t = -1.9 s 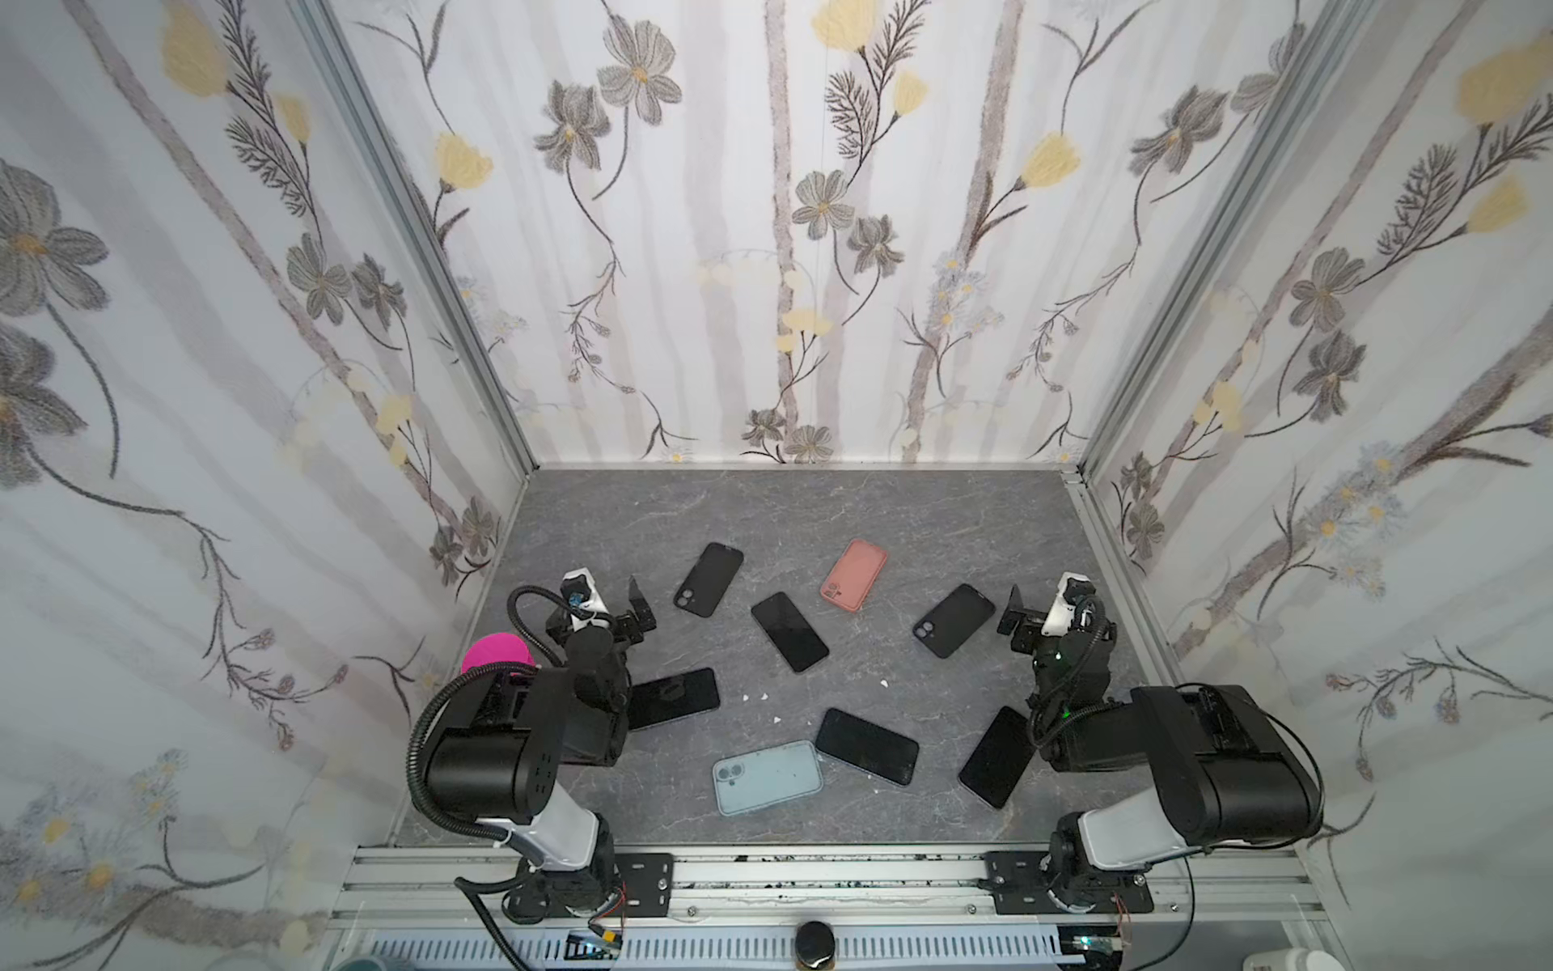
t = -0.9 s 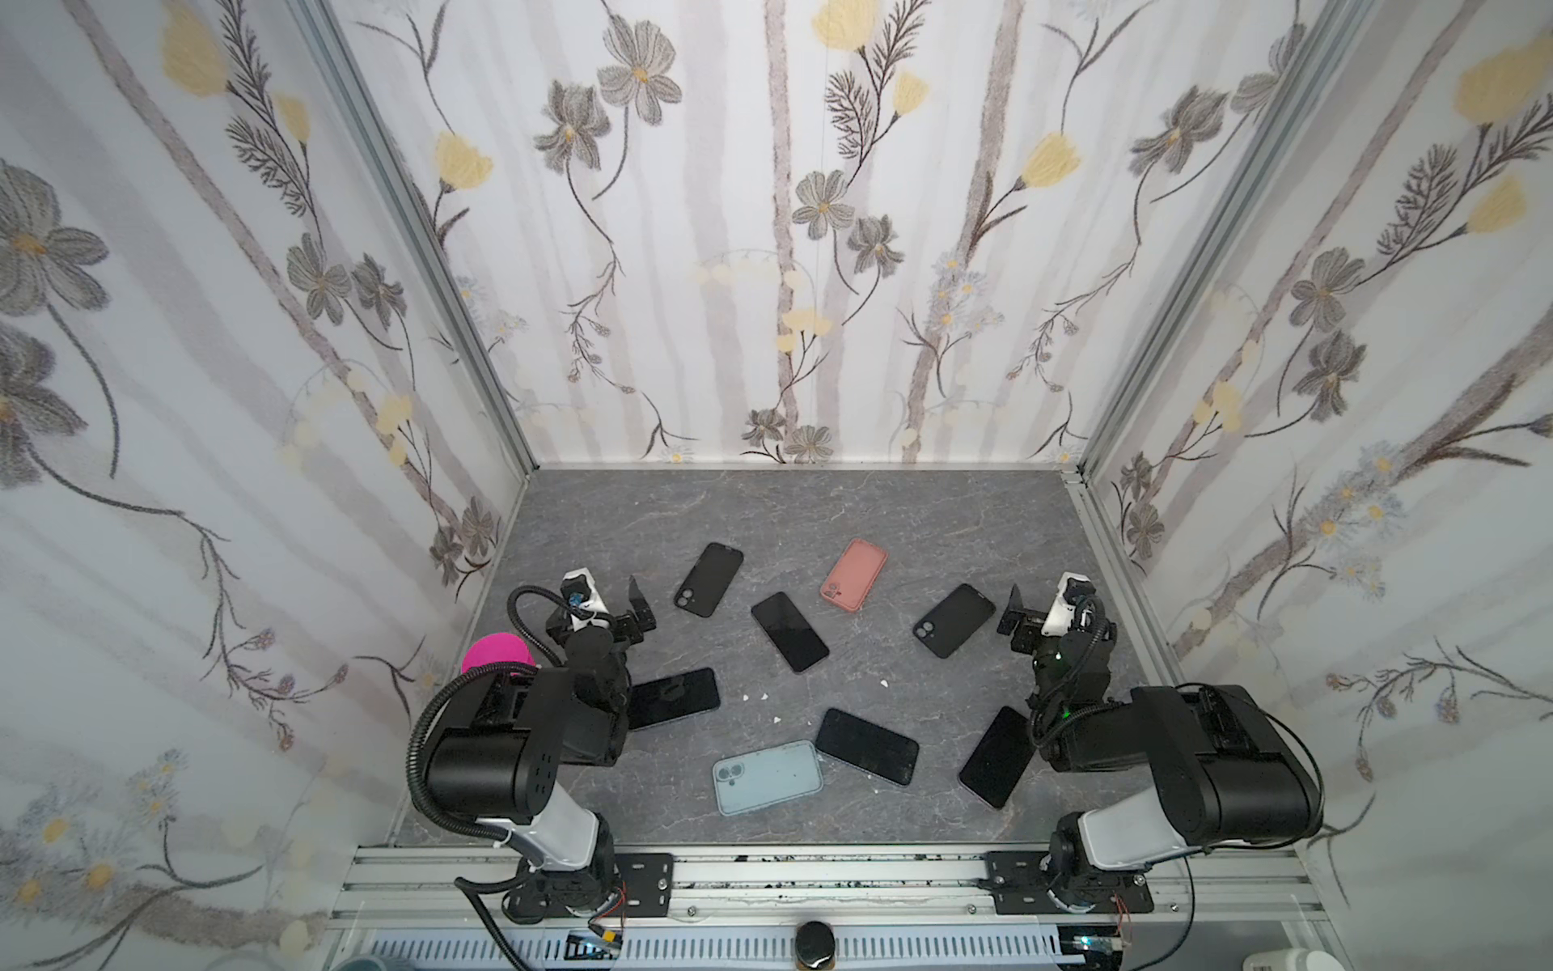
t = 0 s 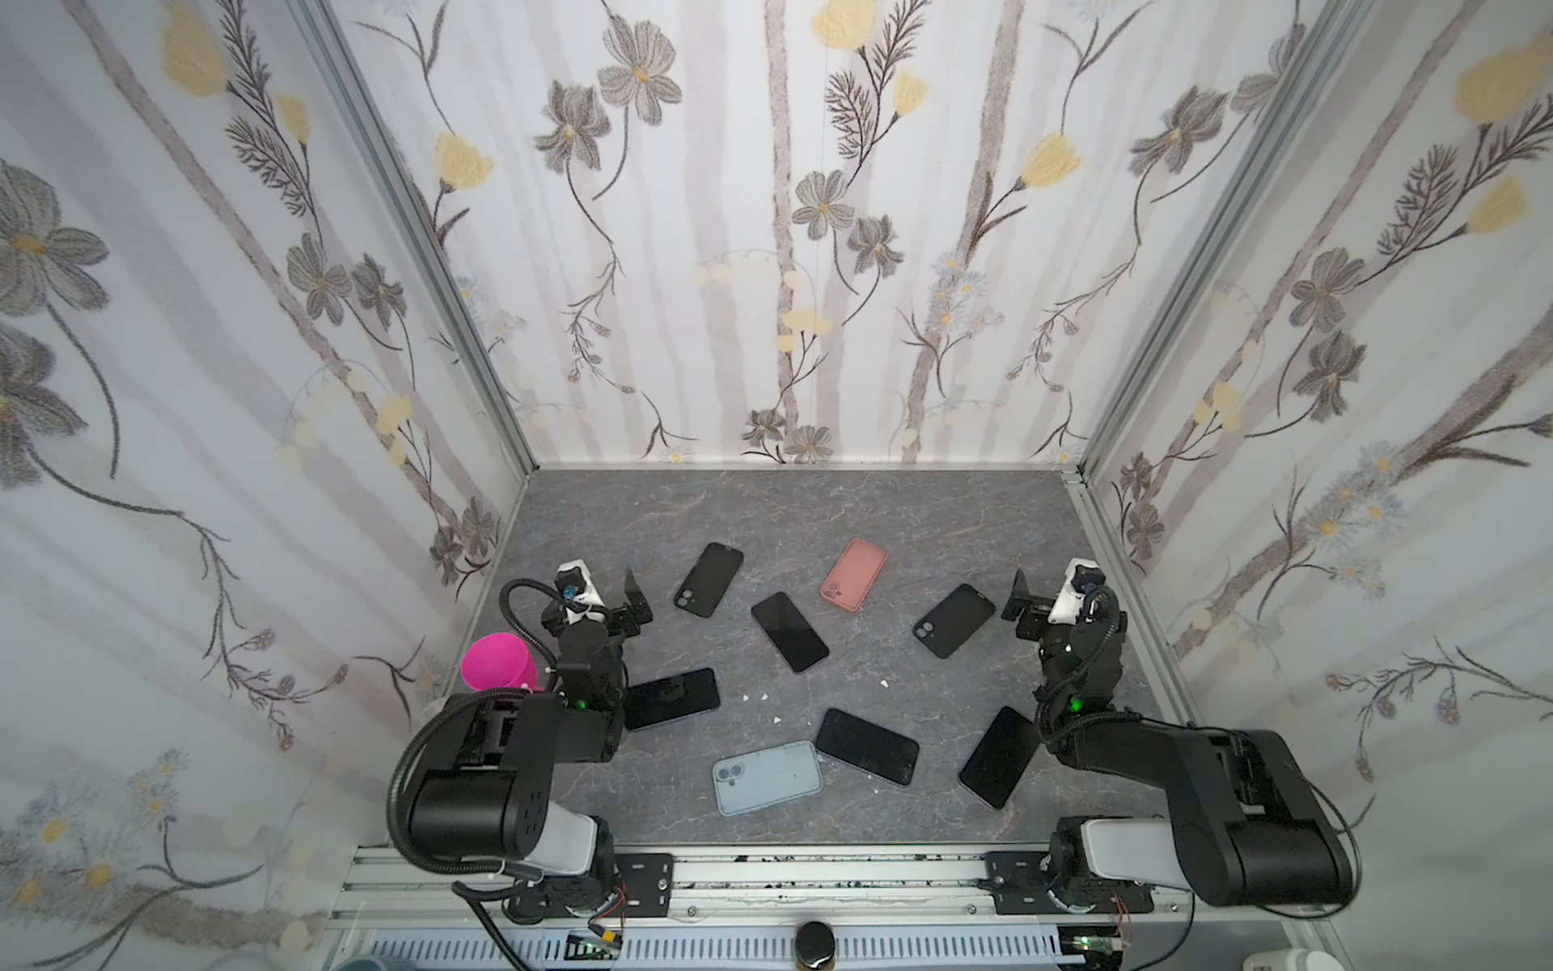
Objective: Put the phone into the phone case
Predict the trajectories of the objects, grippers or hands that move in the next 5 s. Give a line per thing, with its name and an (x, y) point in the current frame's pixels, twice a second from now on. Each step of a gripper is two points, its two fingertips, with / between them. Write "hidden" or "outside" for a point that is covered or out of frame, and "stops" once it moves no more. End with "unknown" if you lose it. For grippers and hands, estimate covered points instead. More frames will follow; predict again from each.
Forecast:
robot's left gripper: (563, 590)/(623, 572) (560, 495)/(622, 479) (695, 501)/(746, 504) (766, 553)/(812, 557) (811, 570)/(852, 565) (856, 589)/(899, 590) (825, 563)/(869, 574) (824, 546)/(870, 560) (821, 540)/(867, 557) stops
robot's right gripper: (1017, 572)/(1080, 583) (983, 524)/(1042, 523) (922, 560)/(968, 554) (919, 597)/(967, 600) (923, 595)/(971, 602) (951, 616)/(986, 623) (933, 621)/(963, 625) (925, 639)/(951, 640) (924, 652)/(940, 652) (915, 647)/(924, 647) (903, 644)/(908, 645)

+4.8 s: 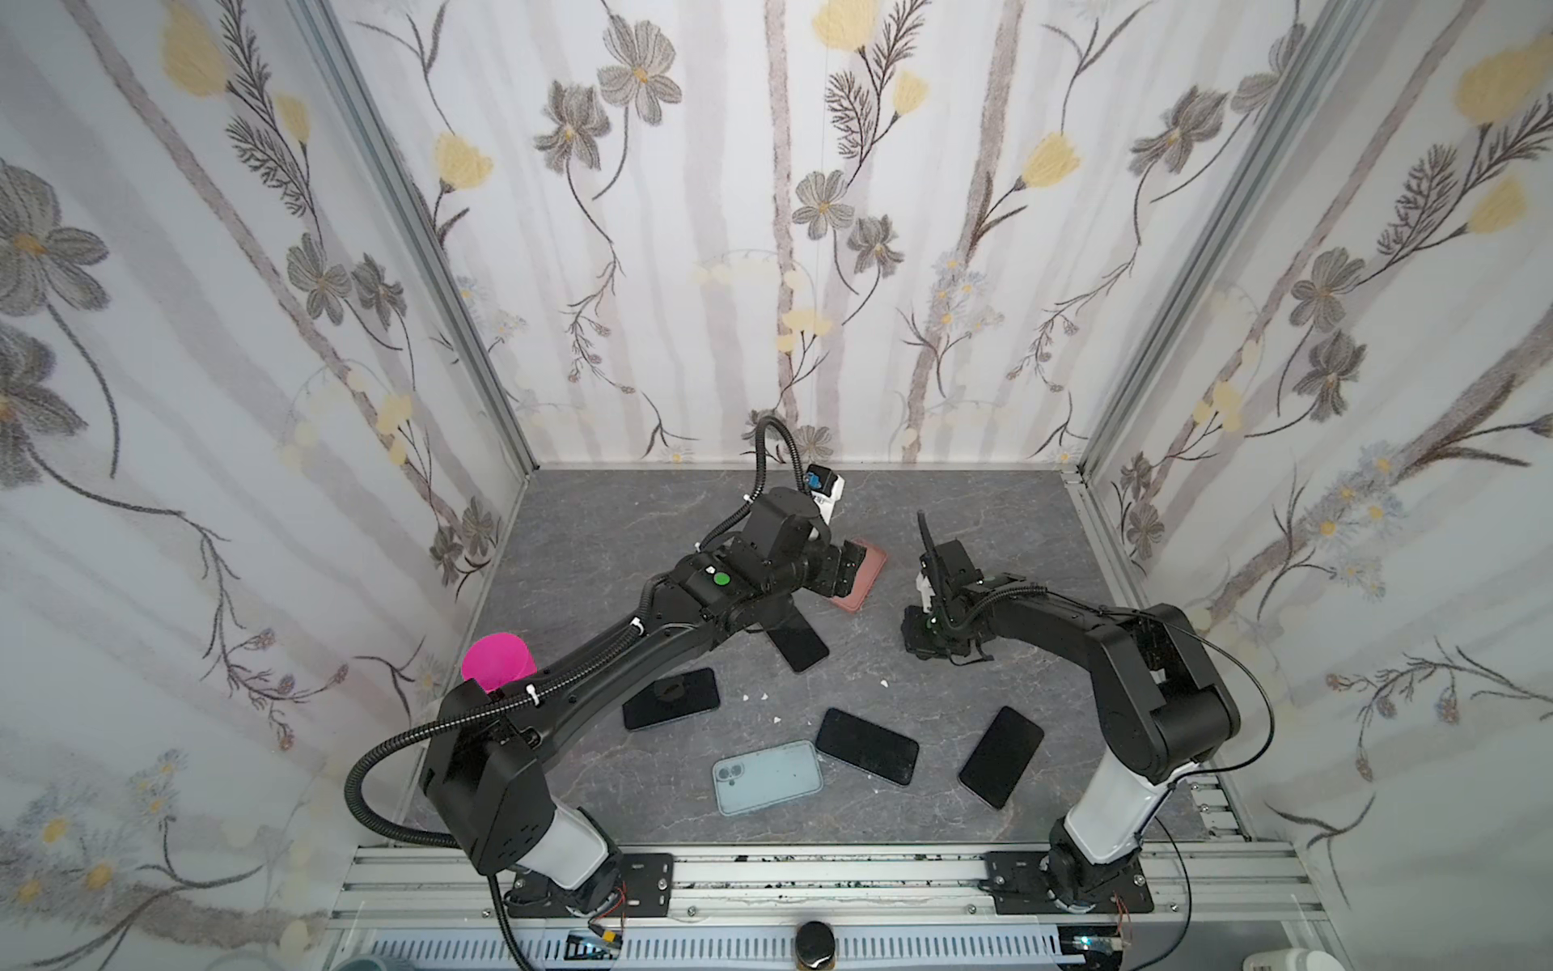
robot's left gripper: (817, 537)/(864, 553) (816, 535)/(863, 552) (816, 535)/(863, 552) (815, 535)/(863, 553) (815, 535)/(863, 552) (814, 536)/(863, 555) (878, 595)/(921, 648) (917, 661)/(941, 731) (912, 654)/(939, 724) stops
robot's right gripper: (907, 645)/(914, 646) (896, 641)/(900, 642) (889, 639)/(892, 640) (879, 650)/(883, 652) (873, 652)/(884, 654) (899, 630)/(929, 639) (965, 667)/(1015, 705) (971, 716)/(1027, 757) (973, 736)/(1032, 774) (973, 752)/(1028, 786) (970, 754)/(1024, 784)

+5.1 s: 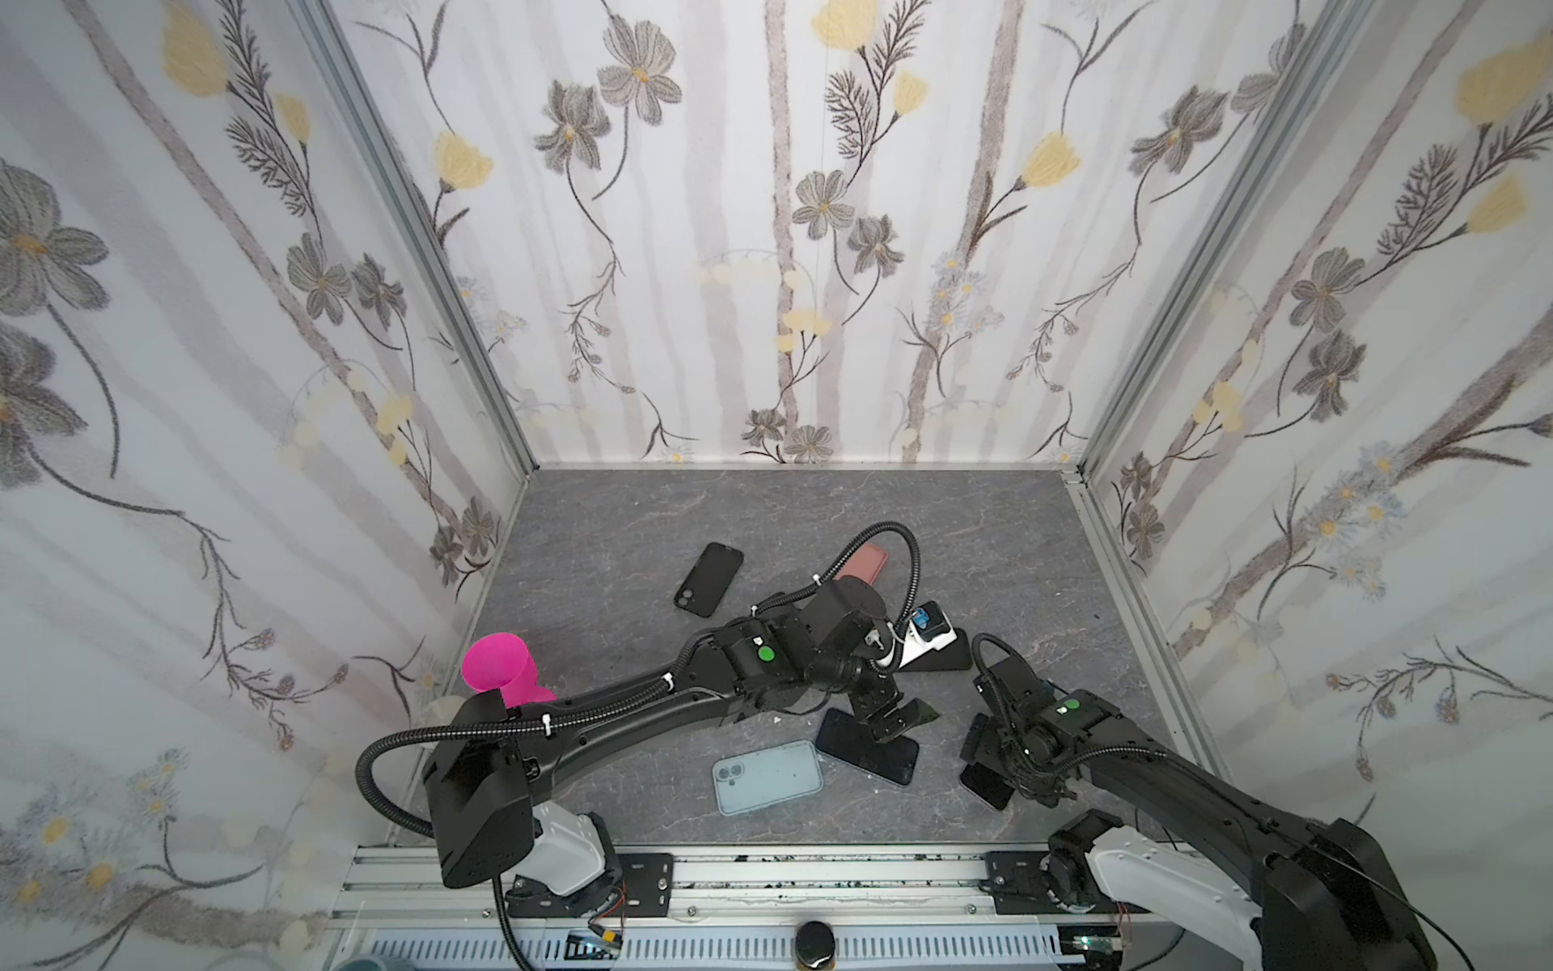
black smartphone: (1000, 755) (995, 755) (991, 754) (985, 750) (977, 740) (977, 730) (978, 702) (972, 665) (946, 635) (916, 628) (896, 631)
robot's left gripper: (907, 648)/(936, 717) (904, 648)/(934, 716) (902, 647)/(932, 715) (893, 635)/(926, 702) (879, 610)/(921, 672) (868, 593)/(914, 649) (852, 570)/(904, 614) (848, 555)/(896, 573) (864, 573)/(900, 584) (868, 576)/(897, 584) (880, 582)/(888, 584)
robot's right gripper: (970, 754)/(1024, 784) (968, 758)/(1019, 782) (960, 759)/(1007, 778) (961, 757)/(1003, 773) (952, 745)/(993, 761) (955, 737)/(996, 753) (955, 711)/(997, 724) (951, 677)/(994, 685) (919, 643)/(961, 643) (887, 645)/(926, 640) (872, 644)/(911, 636)

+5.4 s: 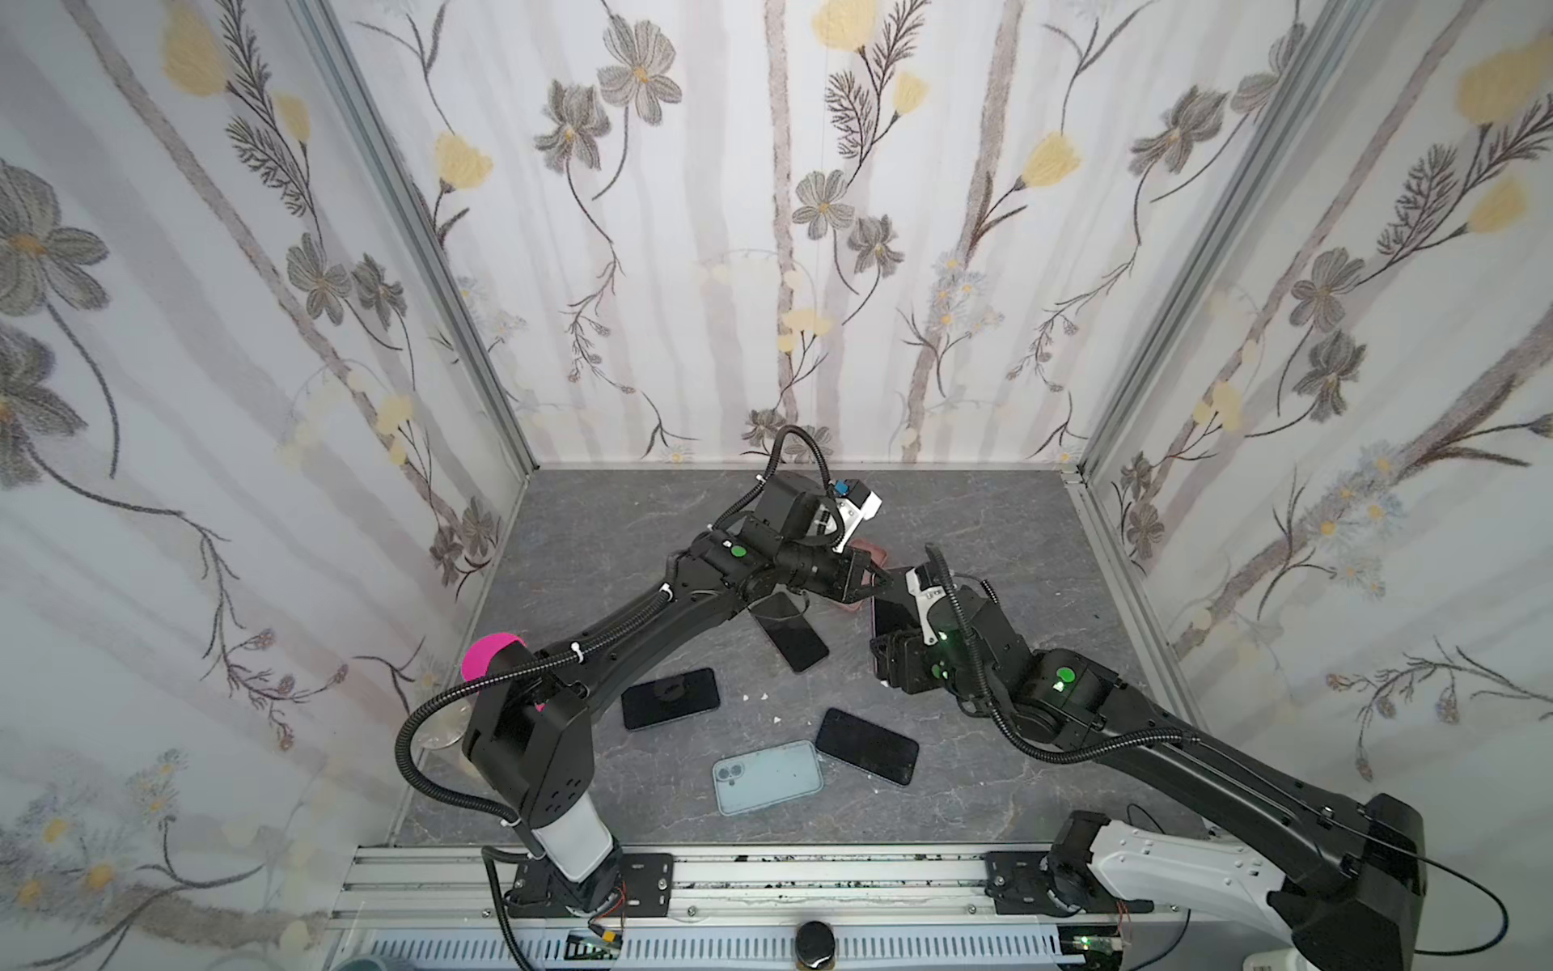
black smartphone: (900, 629) (853, 511) (848, 449) (852, 418) (873, 421) (900, 431) (905, 439) (919, 476) (938, 517) (951, 573) (952, 637)
robot's left gripper: (888, 581)/(891, 582) (833, 484)/(836, 484) (785, 420)/(788, 419) (802, 416)/(804, 416) (826, 418)/(828, 418) (842, 421)/(844, 422) (844, 427)/(845, 428) (833, 438)/(834, 439) (767, 456)/(793, 453) (823, 561)/(860, 561) (855, 606)/(889, 608)
robot's right gripper: (875, 642)/(915, 634) (896, 559)/(955, 551) (978, 462)/(1027, 451) (965, 436)/(975, 443) (942, 447)/(942, 448) (930, 467)/(926, 461) (938, 460)/(937, 452) (937, 461)/(936, 459) (955, 462)/(955, 462) (978, 591)/(981, 592) (959, 629)/(962, 630)

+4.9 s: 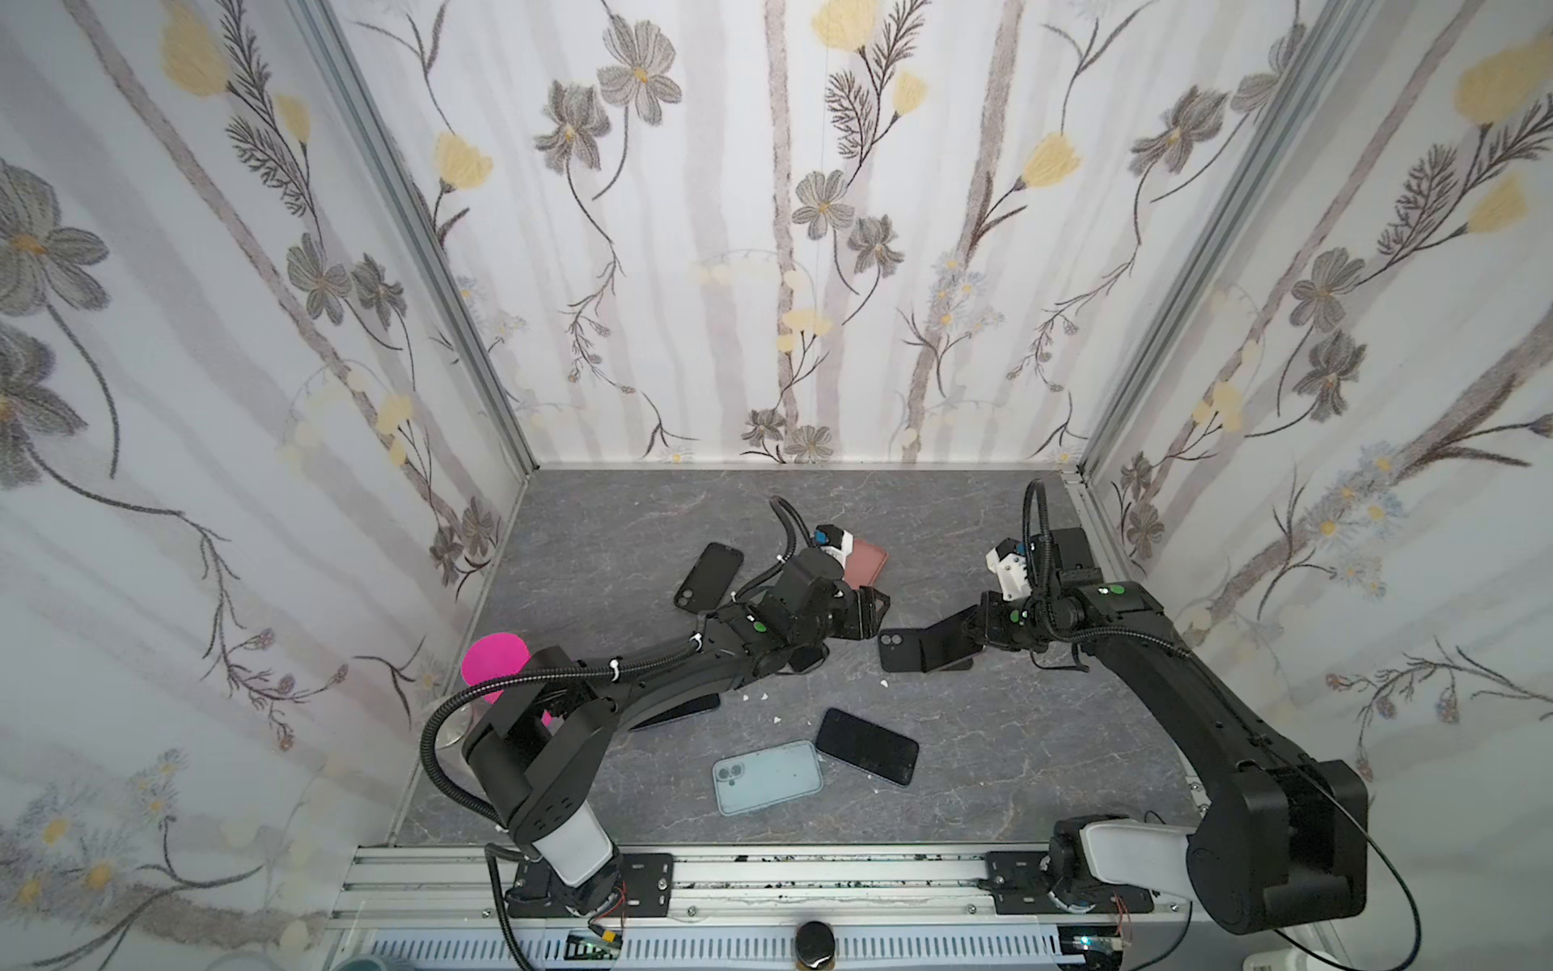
black smartphone: (956, 636) (940, 638) (932, 639) (927, 643) (922, 648) stops
robot's left gripper: (853, 599)/(887, 601) (861, 623)/(894, 625) (862, 638)/(894, 640) (859, 649)/(890, 651) (869, 658)/(897, 658) (873, 641)/(901, 641) (876, 637)/(903, 636) (865, 659)/(892, 657) stops
robot's right gripper: (965, 627)/(968, 628) (951, 628)/(953, 629) (939, 638)/(941, 639) (935, 637)/(938, 638) (930, 642)/(933, 643) (927, 644)/(930, 645) (930, 643)/(932, 645) (936, 642)/(939, 644) (933, 644)/(936, 646) (937, 655)/(939, 656) (934, 663)/(936, 665)

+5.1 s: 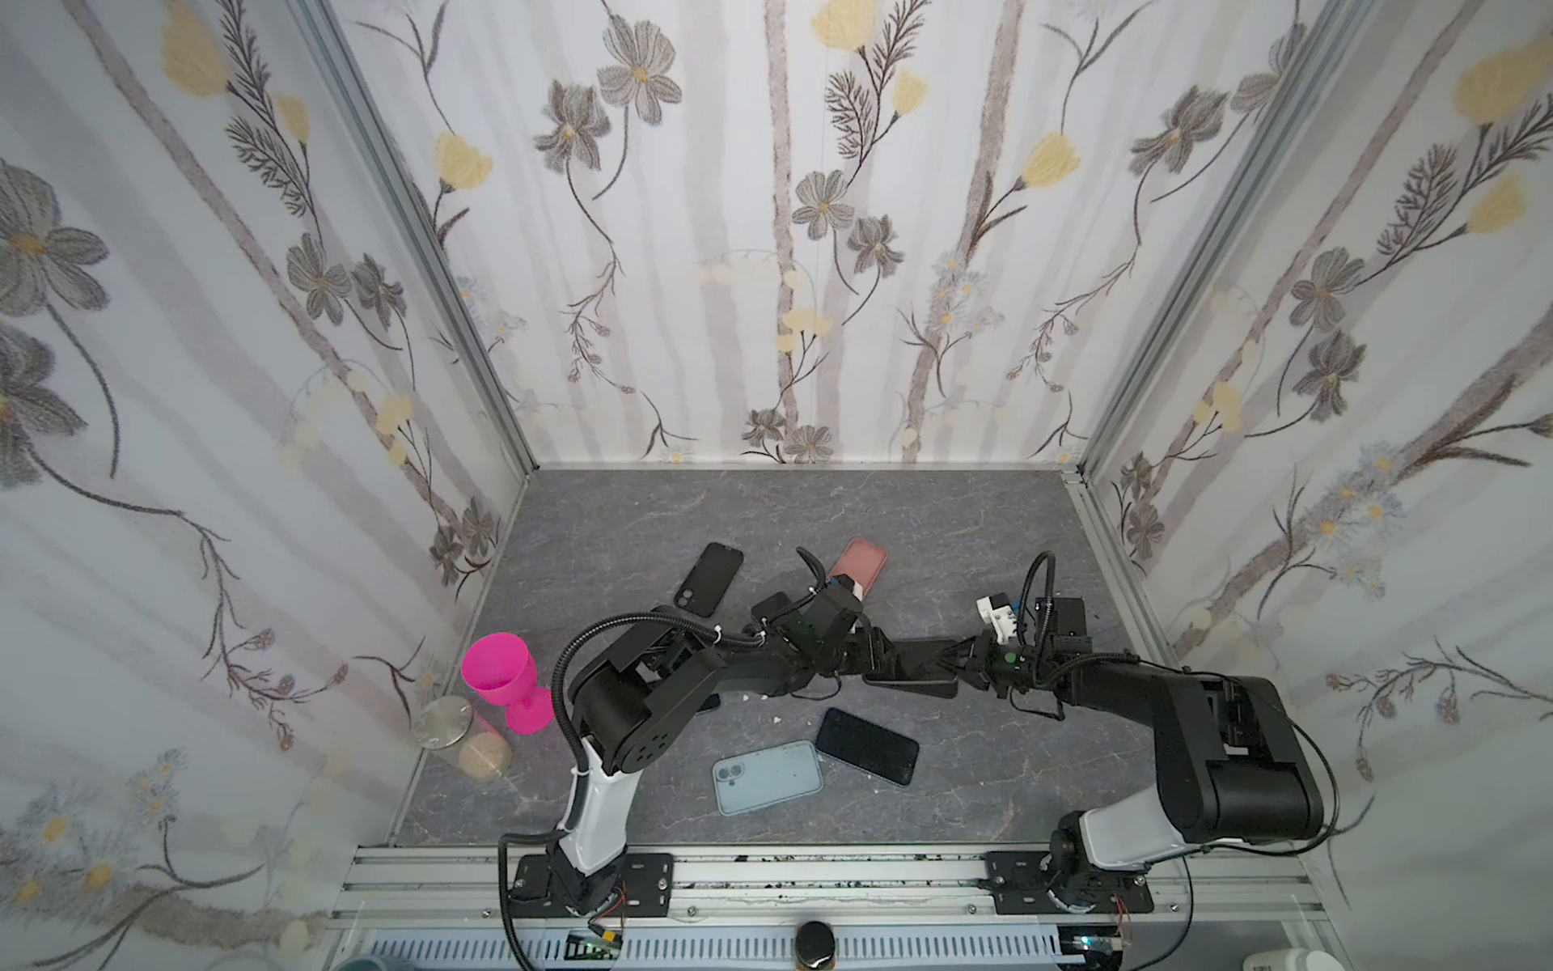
robot's right gripper: (934, 663)/(935, 665) (942, 671)/(953, 681) (953, 669)/(973, 683) (964, 679)/(986, 694) (967, 690)/(976, 696) (963, 687)/(976, 695) (970, 678)/(985, 686) (966, 685)/(973, 689) (960, 682)/(965, 684) (966, 684)/(975, 687) (968, 693)/(970, 694)

